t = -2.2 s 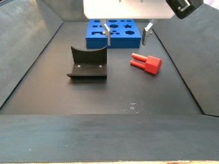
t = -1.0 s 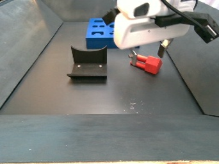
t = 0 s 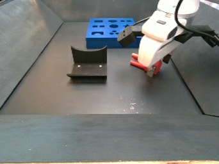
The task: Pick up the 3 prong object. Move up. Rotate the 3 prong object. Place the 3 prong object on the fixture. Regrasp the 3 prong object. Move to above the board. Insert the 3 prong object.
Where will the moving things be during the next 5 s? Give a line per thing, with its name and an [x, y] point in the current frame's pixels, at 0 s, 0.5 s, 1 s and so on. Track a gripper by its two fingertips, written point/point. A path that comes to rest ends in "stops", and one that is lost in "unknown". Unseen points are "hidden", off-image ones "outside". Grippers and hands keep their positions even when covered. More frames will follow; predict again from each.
red three-prong object: [148, 64] [148, 64] [148, 64] [149, 64] [149, 63] [148, 61] [149, 56] [149, 52] [145, 54] [144, 55] [147, 54]
gripper: [151, 74]/[164, 63] [151, 75]/[161, 63] [151, 75]/[160, 63] [152, 72]/[157, 67] [153, 71]/[157, 66] [152, 70]/[156, 65] [153, 64]/[157, 58] [155, 56]/[159, 51] [150, 63]/[155, 57] [146, 65]/[153, 60] [145, 64]/[155, 61]

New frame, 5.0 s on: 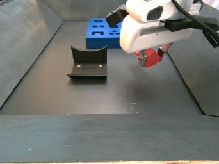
red three-prong object: [147, 54] [150, 52] [153, 52] [156, 52] [158, 53] [160, 55] [162, 57] [163, 59] [161, 61] [160, 63] [158, 64]
gripper: [145, 64]/[155, 61] [144, 63]/[156, 62] [144, 61]/[156, 64] [144, 60]/[155, 65] [145, 59]/[154, 66] [147, 59]/[153, 66] [149, 59]/[151, 66] [151, 59]/[148, 66] [153, 60]/[147, 65] [154, 60]/[145, 64] [155, 62]/[144, 63]

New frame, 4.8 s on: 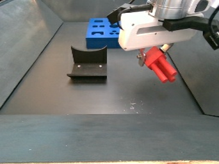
red three-prong object: [159, 64] [156, 64] [155, 70] [153, 75] [151, 79] stops
gripper: [155, 61]/[144, 63] [155, 62]/[144, 62] [155, 68]/[143, 68] [153, 74]/[142, 74] [158, 75]/[134, 75] [161, 65]/[136, 65] [163, 57]/[137, 58] [161, 55]/[139, 62] [157, 54]/[143, 65] [153, 52]/[147, 67] [148, 51]/[152, 68]

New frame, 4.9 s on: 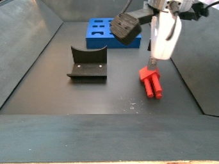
gripper: [149, 51]/[151, 68] [145, 51]/[156, 68] [141, 52]/[160, 67] [139, 54]/[163, 65] [137, 56]/[164, 62] [137, 58]/[164, 60] [137, 65]/[163, 66] [135, 71]/[161, 72] [135, 75]/[159, 75] [134, 76]/[159, 77] [141, 75]/[152, 75]

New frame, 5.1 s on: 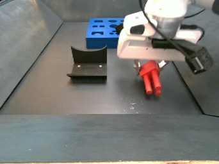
red three-prong object: [151, 76] [154, 66] [156, 59] [159, 48] [164, 36] [158, 23] [146, 8] [135, 2] [123, 8] [111, 14] [102, 20]
gripper: [141, 73]/[153, 73] [143, 64]/[155, 64] [144, 57]/[156, 57] [146, 47]/[159, 48] [149, 36]/[162, 37] [149, 23]/[164, 24] [134, 7]/[149, 8] outside outside [101, 13]/[114, 14] [92, 15]/[105, 15]

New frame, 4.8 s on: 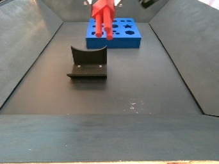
red three-prong object: [104, 17] [98, 25] [93, 33] [90, 46] [89, 56] stops
gripper: [95, 15]/[108, 16] [87, 14]/[100, 15] [83, 22]/[96, 22] [83, 43]/[95, 42] [83, 48]/[94, 47] [75, 46]/[100, 46] [72, 29]/[99, 28] [70, 14]/[99, 12] [72, 4]/[100, 2] [72, 7]/[100, 3] [72, 8]/[100, 4]

